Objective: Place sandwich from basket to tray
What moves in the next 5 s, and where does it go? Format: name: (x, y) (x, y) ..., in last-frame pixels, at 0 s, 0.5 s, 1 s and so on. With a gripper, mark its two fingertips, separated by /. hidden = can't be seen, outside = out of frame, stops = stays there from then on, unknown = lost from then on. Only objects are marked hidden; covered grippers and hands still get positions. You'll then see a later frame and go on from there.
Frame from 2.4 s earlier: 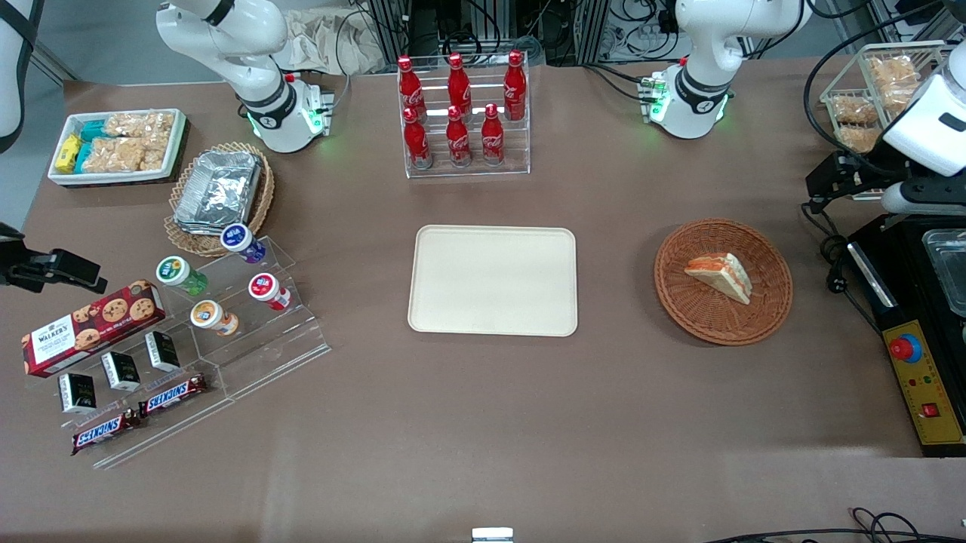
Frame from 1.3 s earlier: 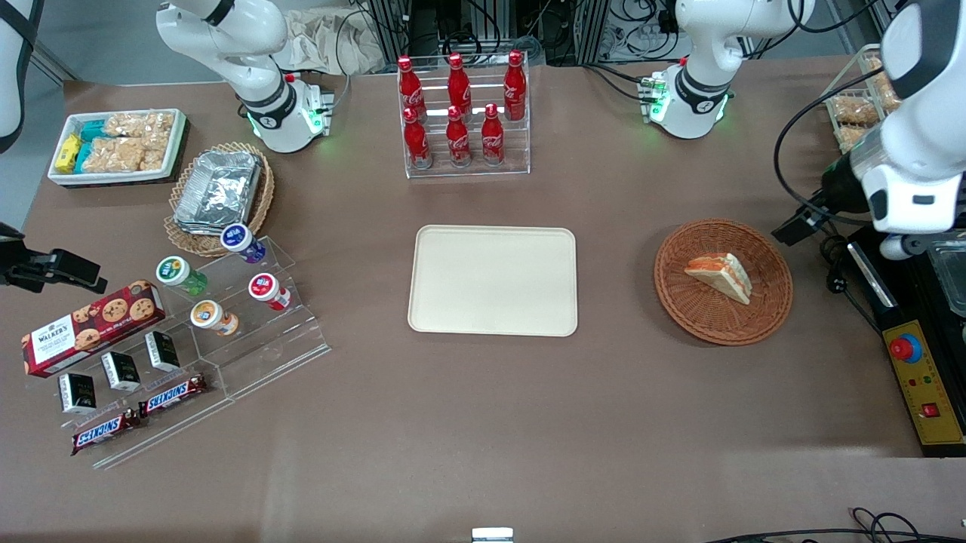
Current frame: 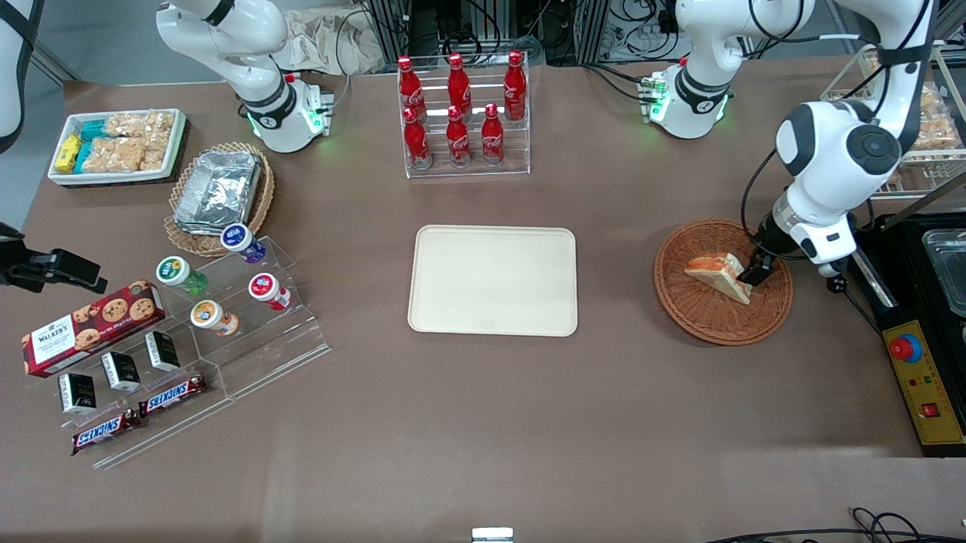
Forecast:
triangular sandwich: (722, 276) (722, 276) (722, 276) (722, 277) (726, 273) (728, 243) (686, 220) (592, 244) (569, 254) (563, 261) (557, 269)
gripper: (745, 280)/(756, 245) (731, 288)/(738, 254) (711, 290)/(719, 258) (710, 283)/(713, 270) (716, 274)/(718, 266) (727, 231)/(733, 223) (670, 201)/(679, 195) (573, 223)/(583, 220) (556, 231)/(565, 231) (548, 247)/(556, 248) (539, 253)/(559, 254)

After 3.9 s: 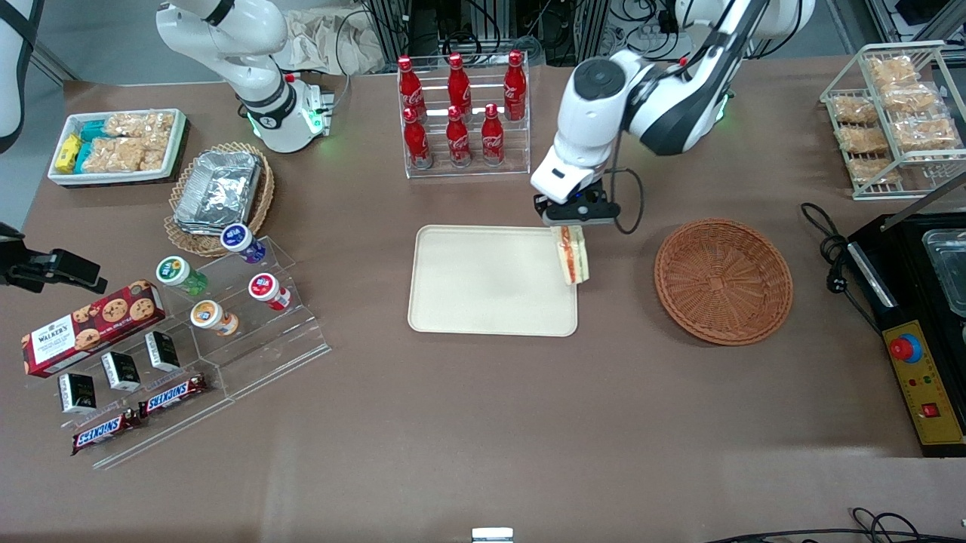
triangular sandwich: (571, 252) (565, 259) (559, 267) (554, 273) stops
gripper: (558, 227)/(567, 227) (548, 242)/(557, 243) (543, 252)/(556, 253) (528, 258)/(568, 258) (558, 246)/(606, 231) (706, 221)/(764, 207) (802, 186)/(868, 189) (808, 189)/(873, 187) (810, 191)/(875, 188) (795, 196)/(857, 192) (733, 211)/(791, 205)

